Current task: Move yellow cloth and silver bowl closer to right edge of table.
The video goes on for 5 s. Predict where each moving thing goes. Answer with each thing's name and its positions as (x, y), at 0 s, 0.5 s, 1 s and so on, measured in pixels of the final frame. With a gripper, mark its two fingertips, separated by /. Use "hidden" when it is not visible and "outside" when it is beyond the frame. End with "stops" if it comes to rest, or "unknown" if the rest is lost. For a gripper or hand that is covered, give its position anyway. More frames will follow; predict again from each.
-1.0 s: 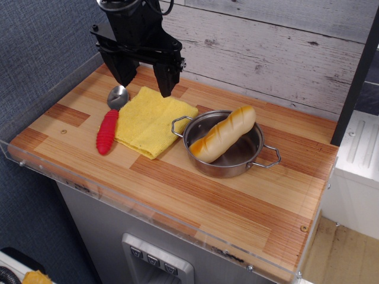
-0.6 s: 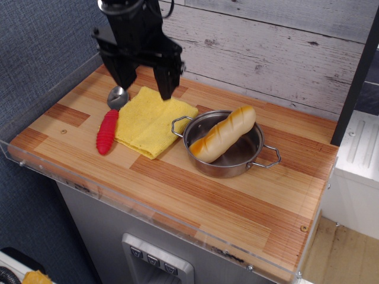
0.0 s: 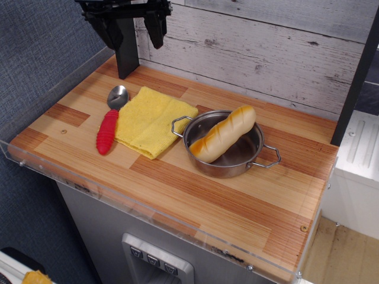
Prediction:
yellow cloth: (152, 122) (152, 122) (152, 122) (152, 122) (152, 122) (153, 123) (168, 134) (192, 153) (202, 160) (201, 162) (198, 170)
silver bowl with handles: (224, 144) (224, 144) (224, 144) (226, 145) (228, 146) (229, 147) (244, 154) (275, 167) (288, 172) stops
toy bread loaf: (223, 135) (223, 135) (223, 135) (224, 136) (226, 137) (226, 137) (239, 144) (267, 156) (281, 162) stops
red-handled spoon: (111, 120) (111, 120) (111, 120) (111, 120) (111, 120) (112, 120) (121, 122) (134, 124) stops
black gripper: (115, 50)/(158, 49) (112, 75)/(151, 74) (118, 93)/(154, 96) (130, 115)/(166, 120) (136, 130)/(172, 136) (137, 130)/(174, 137) (154, 138)/(190, 147) (181, 153)/(219, 167) (191, 159)/(229, 174) (192, 158)/(229, 173) (194, 154)/(234, 167)

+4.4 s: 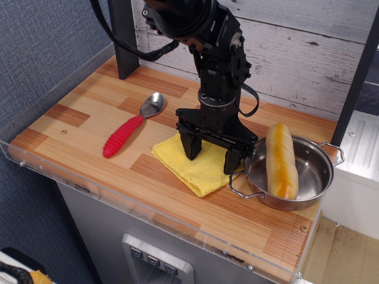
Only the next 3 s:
yellow cloth: (202, 160) (199, 169) (196, 177) (194, 180) stops
black gripper: (191, 159)/(229, 174) (193, 155)/(233, 169) (195, 151)/(237, 163) (196, 131)/(240, 141) (195, 99)/(240, 106) (194, 98)/(239, 105) (193, 97)/(238, 104)

